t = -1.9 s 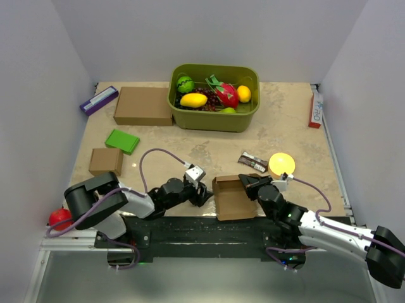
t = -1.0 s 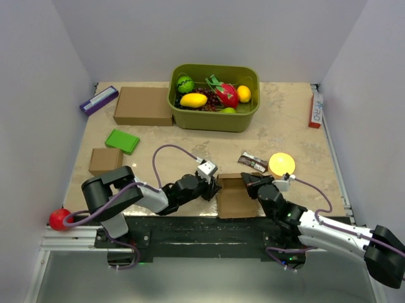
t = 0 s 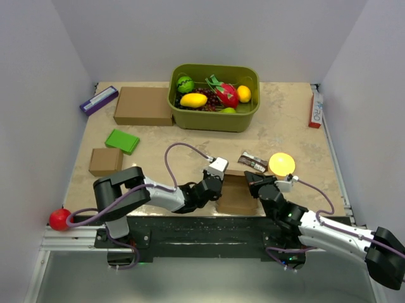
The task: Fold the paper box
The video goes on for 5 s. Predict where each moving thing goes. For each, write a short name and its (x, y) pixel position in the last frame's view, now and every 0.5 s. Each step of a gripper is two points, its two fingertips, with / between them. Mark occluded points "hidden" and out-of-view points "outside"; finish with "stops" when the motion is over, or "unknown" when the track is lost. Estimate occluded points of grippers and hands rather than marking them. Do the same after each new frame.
open brown paper box: (239, 192) (237, 191) (229, 187) (218, 187) (215, 189) (213, 191) (211, 191) stops
robot's left gripper: (221, 178)/(222, 178) (220, 176)/(221, 176) (215, 174)/(216, 174) (203, 174)/(204, 175) (201, 176)/(201, 177) (200, 177)/(200, 178) (197, 174)/(198, 175) (197, 173)/(198, 173) (200, 173)/(201, 173) (192, 174)/(202, 177) (188, 170)/(205, 177)
robot's right gripper: (245, 173)/(245, 174) (246, 174)/(246, 174) (241, 164)/(249, 174) (239, 175)/(257, 179) (232, 183)/(249, 183) (239, 185)/(240, 185) (238, 186)/(238, 186) (237, 185)/(238, 185) (238, 184)/(238, 185) (236, 182)/(241, 183) (232, 181)/(249, 183)

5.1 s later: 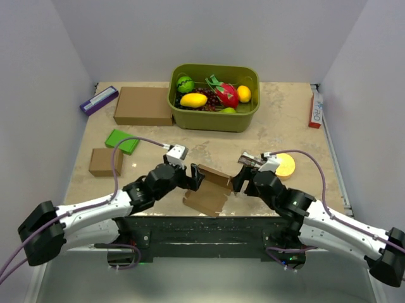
open brown paper box: (209, 190) (209, 190) (209, 190) (209, 190) (209, 192) (204, 197) (204, 199) (204, 199) (204, 199) (203, 195) (195, 175)
robot's left gripper: (186, 167)/(204, 174) (184, 160)/(200, 163) (189, 160)/(202, 162) (194, 163)/(200, 164) (196, 167)/(199, 168) (194, 170)/(197, 170) (187, 163)/(200, 165) (181, 167)/(196, 169) (177, 163)/(193, 167) (171, 149)/(188, 155) (174, 148)/(190, 151)
robot's right gripper: (232, 179)/(249, 181) (225, 174)/(239, 178) (222, 177)/(235, 181) (223, 179)/(235, 183) (223, 179)/(234, 184) (220, 176)/(230, 181) (225, 179)/(239, 184) (231, 191)/(244, 190) (227, 197)/(238, 194) (227, 192)/(227, 191) (219, 174)/(219, 174)

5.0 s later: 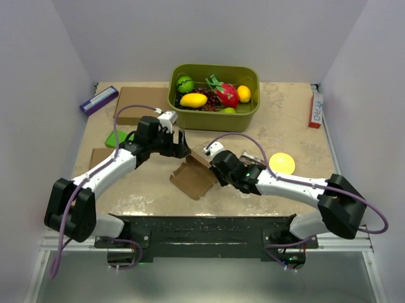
robot's left gripper: (174, 148)/(190, 151) (178, 145)/(191, 147) (182, 148)/(191, 150) (184, 150)/(190, 151) (188, 149)/(190, 149) (189, 148)/(190, 148) (187, 150)/(188, 150) stops
robot's right gripper: (219, 174)/(219, 174) (218, 172)/(218, 172) (218, 173)/(219, 173) (218, 173)/(218, 173) (218, 174)/(218, 173) (218, 174)/(218, 174) (219, 172)/(219, 172) (220, 171)/(226, 168) (212, 162)/(228, 160) (207, 170)/(215, 173) (208, 167)/(216, 171)

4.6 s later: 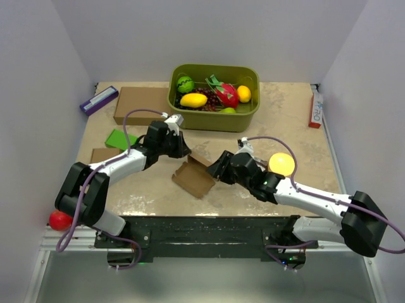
open brown paper box: (197, 174) (197, 174) (198, 174) (203, 174) (206, 173) (207, 174) (205, 175) (206, 174) stops
robot's right gripper: (207, 169)/(215, 172) (208, 167)/(216, 170) (211, 164)/(217, 167) (217, 160)/(220, 162) (217, 157)/(219, 158) (221, 159)/(228, 163) (216, 170)/(222, 171) (222, 168)/(228, 170) (223, 165)/(229, 167) (225, 164)/(227, 165) (221, 164)/(223, 164)

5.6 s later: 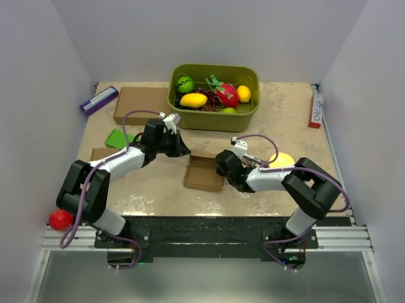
open brown paper box: (205, 170) (211, 168) (212, 169) (213, 171) (213, 172) (214, 171) (215, 170) (215, 170) (215, 167) stops
robot's left gripper: (190, 153)/(190, 153) (190, 157)/(190, 157) (190, 156)/(190, 156) (181, 137)/(191, 141) (208, 169)/(216, 175) (210, 182)/(216, 187) (209, 186)/(212, 188) (209, 186)/(211, 187) (211, 183)/(213, 184) stops
robot's right gripper: (218, 164)/(222, 165) (220, 161)/(237, 164) (225, 167)/(243, 169) (231, 172)/(252, 174) (238, 161)/(254, 163) (231, 153)/(245, 153) (230, 154)/(240, 153) (231, 154)/(236, 153) (231, 155)/(231, 155) (230, 157)/(230, 157) (230, 161)/(230, 161)

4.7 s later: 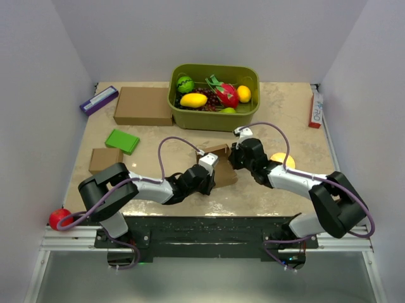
robot's left gripper: (212, 182)/(214, 183) (209, 181)/(214, 184) (198, 167)/(211, 173) (182, 152)/(197, 154) (190, 150)/(201, 150) (194, 152)/(202, 152) stops
robot's right gripper: (229, 158)/(229, 158) (231, 162)/(231, 162) (232, 161)/(233, 161) (233, 161)/(233, 161) (232, 162)/(233, 162) (232, 162)/(232, 162) (226, 167)/(237, 167) (229, 150)/(243, 151) (226, 149)/(235, 150) (229, 148)/(232, 149) (229, 147)/(229, 148)

